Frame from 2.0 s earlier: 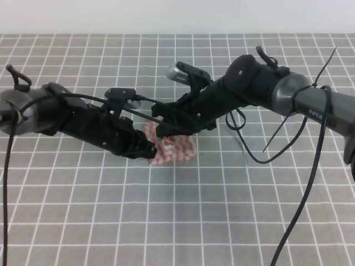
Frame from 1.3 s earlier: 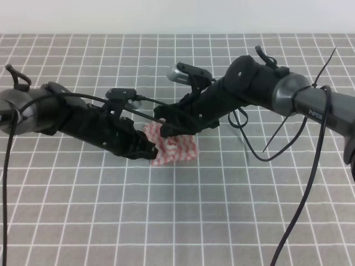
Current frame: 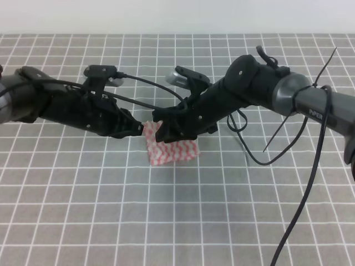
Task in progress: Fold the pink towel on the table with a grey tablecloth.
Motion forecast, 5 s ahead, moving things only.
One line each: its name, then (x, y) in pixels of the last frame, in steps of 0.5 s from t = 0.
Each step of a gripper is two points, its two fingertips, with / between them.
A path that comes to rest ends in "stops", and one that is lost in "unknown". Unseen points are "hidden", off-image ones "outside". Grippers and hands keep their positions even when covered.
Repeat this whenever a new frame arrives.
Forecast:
left gripper: (140, 133)/(143, 127) (140, 132)/(143, 126) (141, 129)/(143, 124) (146, 123)/(147, 117) (152, 126)/(154, 120) (153, 137)/(155, 131) (155, 128)/(157, 122) (159, 125)/(161, 119) (160, 132)/(162, 126) (161, 139)/(163, 133) (157, 148)/(159, 142)
right gripper: (157, 139)/(154, 115) (158, 148)/(153, 122) (160, 153)/(154, 126) (166, 144)/(159, 119) (175, 141)/(168, 116) (185, 146)/(175, 121) (187, 148)/(177, 122) (189, 143)/(179, 116) (191, 134)/(182, 108) (193, 126)/(185, 100) (192, 138)/(184, 110)

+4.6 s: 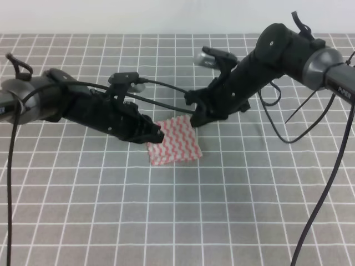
pink and white zigzag towel: (173, 140) (173, 140) (173, 140) (173, 140) (173, 140) (174, 141) (177, 143) (184, 147) stops
left gripper: (161, 141)/(164, 135) (156, 150)/(158, 143) (151, 142)/(153, 135) (149, 119)/(151, 112) (163, 115)/(165, 108) (182, 125)/(184, 117) (187, 135)/(189, 127) (194, 125)/(197, 118) (138, 146)/(140, 112) (82, 168)/(83, 105) (28, 189)/(19, 164)
right gripper: (193, 125)/(186, 98) (192, 141)/(183, 113) (192, 141)/(183, 113) (196, 126)/(186, 100) (210, 127)/(199, 101) (226, 124)/(215, 96) (226, 121)/(217, 93) (226, 118)/(217, 90) (253, 84)/(250, 55) (280, 50)/(283, 20) outside

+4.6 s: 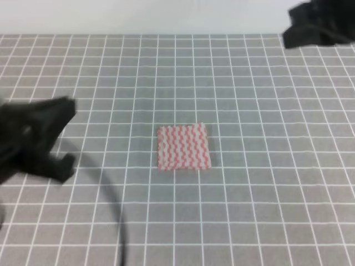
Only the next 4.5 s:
left gripper: (71, 172)/(72, 104) (18, 193)/(6, 180) (19, 219)/(9, 210) (22, 222)/(12, 214) (23, 223)/(13, 216) (22, 223)/(13, 216) (21, 223)/(12, 215) (21, 222)/(12, 215) (21, 222)/(11, 215) (16, 222)/(7, 214)

